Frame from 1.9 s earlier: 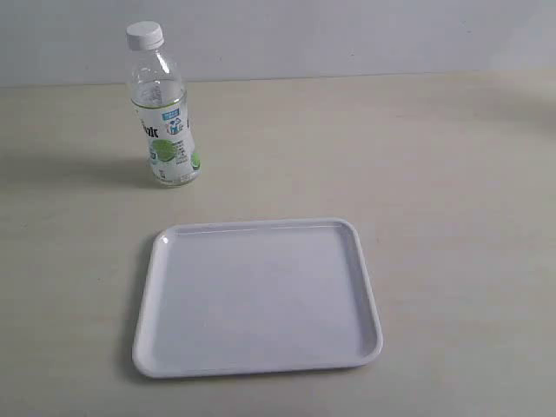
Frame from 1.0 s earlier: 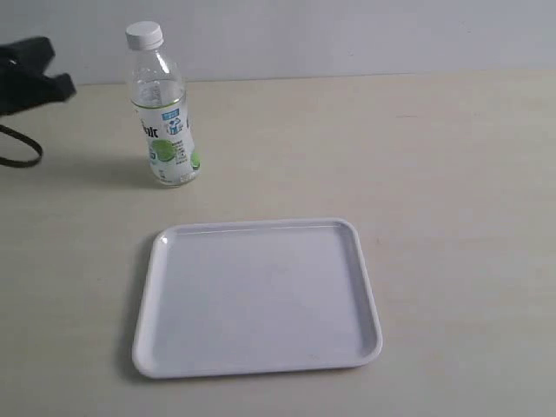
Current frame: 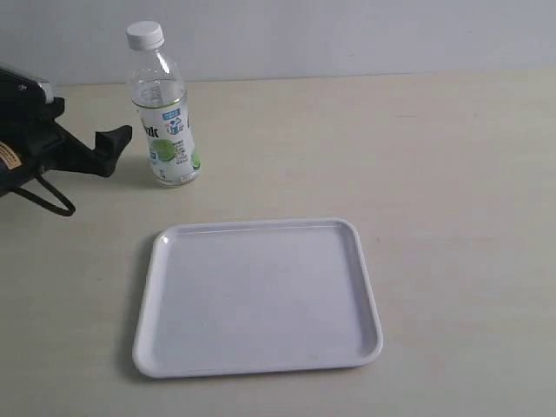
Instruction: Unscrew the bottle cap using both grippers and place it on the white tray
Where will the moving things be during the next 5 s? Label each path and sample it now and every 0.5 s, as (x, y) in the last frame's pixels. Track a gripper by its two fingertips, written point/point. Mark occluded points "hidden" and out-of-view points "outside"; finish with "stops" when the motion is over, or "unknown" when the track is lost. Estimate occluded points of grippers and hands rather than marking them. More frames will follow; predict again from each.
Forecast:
clear plastic bottle with lime label: (163, 116) (163, 116) (163, 116) (163, 116) (166, 116) (166, 116) (182, 118) (185, 119) (187, 124) (190, 129) (193, 132)
white bottle cap: (144, 36) (144, 36) (144, 36) (144, 36) (148, 37) (149, 37) (178, 42) (185, 44) (192, 55) (198, 65) (203, 73)
robot's left gripper: (66, 105)/(131, 131) (107, 107)/(163, 140) (134, 112)/(183, 136) (165, 105)/(213, 130) (172, 114)/(201, 128) (172, 114)/(201, 128) (196, 114)/(219, 141) (197, 113)/(219, 141) (198, 117)/(219, 147) (197, 124)/(217, 156) (201, 127)/(219, 161)
robot's right gripper: outside outside outside outside outside outside outside outside outside (489, 76)/(550, 54) (198, 45)/(256, 33)

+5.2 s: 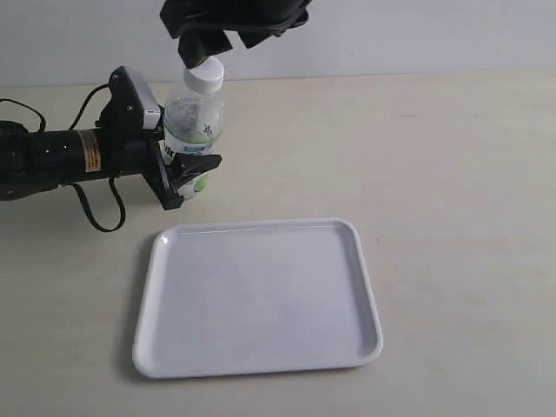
robot's right gripper: (181, 59)/(238, 42) (176, 82)/(229, 60) (194, 76)/(246, 58) (181, 86)/(232, 71) (181, 93)/(229, 78) (186, 92)/(226, 80) (187, 93)/(221, 81) (189, 94)/(218, 76) (199, 100)/(207, 68) (208, 101)/(198, 65) (224, 96)/(201, 61)

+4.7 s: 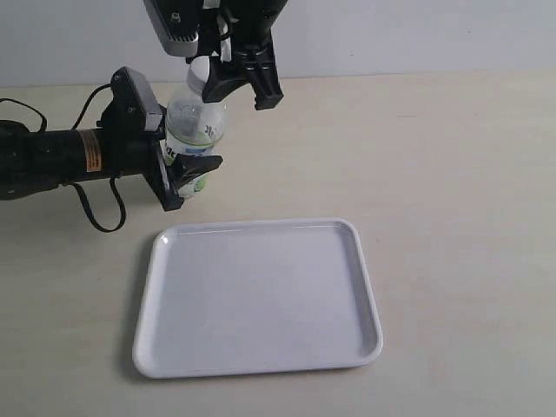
white bottle cap: (207, 76) (209, 71) (211, 65) (214, 59) (213, 63) (212, 66) (211, 70) stops
robot's left gripper: (203, 128)/(221, 162) (204, 130)/(222, 162) (204, 129)/(223, 161) (204, 130)/(224, 158) (211, 132)/(232, 159) stops
robot's right gripper: (210, 101)/(195, 65) (228, 95)/(205, 60) (208, 97)/(180, 45) (189, 36)/outside outside (190, 31)/(245, 13) (182, 72)/(235, 57) (183, 76)/(232, 62) (188, 75)/(228, 64) (191, 80)/(230, 68) (196, 83)/(227, 68)

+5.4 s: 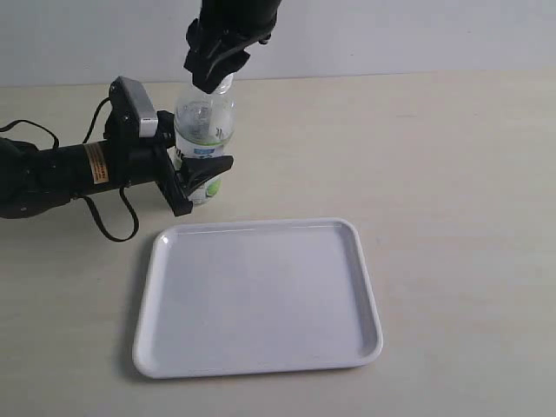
clear plastic bottle with lime label: (204, 136) (203, 136) (202, 135) (201, 134) (199, 130) (193, 125) (185, 121) stops
white bottle cap: (214, 72) (211, 69) (209, 65) (205, 62) (203, 31) (236, 87) (279, 203) (278, 269) (279, 280) stops
robot's left gripper: (213, 129)/(232, 161) (213, 129)/(232, 161) (213, 129)/(232, 161) (211, 127)/(231, 158) (211, 127)/(231, 156) (206, 125)/(228, 153) (194, 121)/(218, 143) stops
robot's right gripper: (201, 88)/(220, 63) (211, 90)/(208, 56) (220, 89)/(196, 55) (219, 81)/(184, 52) (220, 59)/(186, 24) (229, 17)/outside (254, 245)/(281, 225) (254, 285)/(281, 263) (257, 297)/(283, 275) (249, 301)/(287, 270) (245, 287)/(283, 257)

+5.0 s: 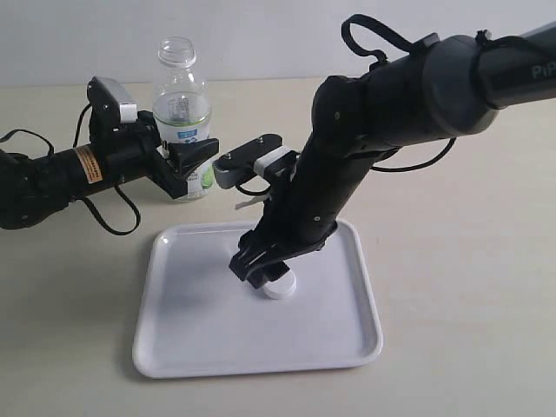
robot's left gripper: (195, 122)/(218, 145) (192, 117)/(223, 147) (189, 117)/(221, 151) (186, 125)/(215, 161) (165, 130)/(191, 167) (139, 151)/(140, 152) (88, 82)/(88, 82) (55, 65)/(56, 65) outside outside outside
robot's right gripper: (245, 287)/(283, 257) (246, 285)/(281, 257) (244, 280)/(278, 252) (242, 283)/(280, 249) (242, 283)/(280, 249) (242, 279)/(278, 247) (243, 161)/(243, 161) (309, 107)/(309, 107) (310, 112)/(310, 112) stops

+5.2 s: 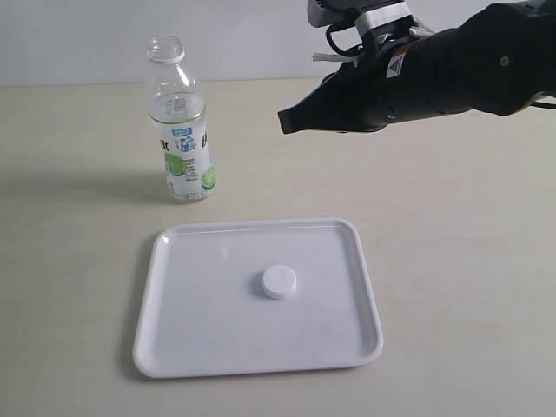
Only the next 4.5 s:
robot's right gripper: (310, 112)/(310, 112) (310, 112)/(310, 112) (310, 112)/(310, 112) (309, 105)/(310, 105) (439, 60)/(440, 60) outside outside outside stops

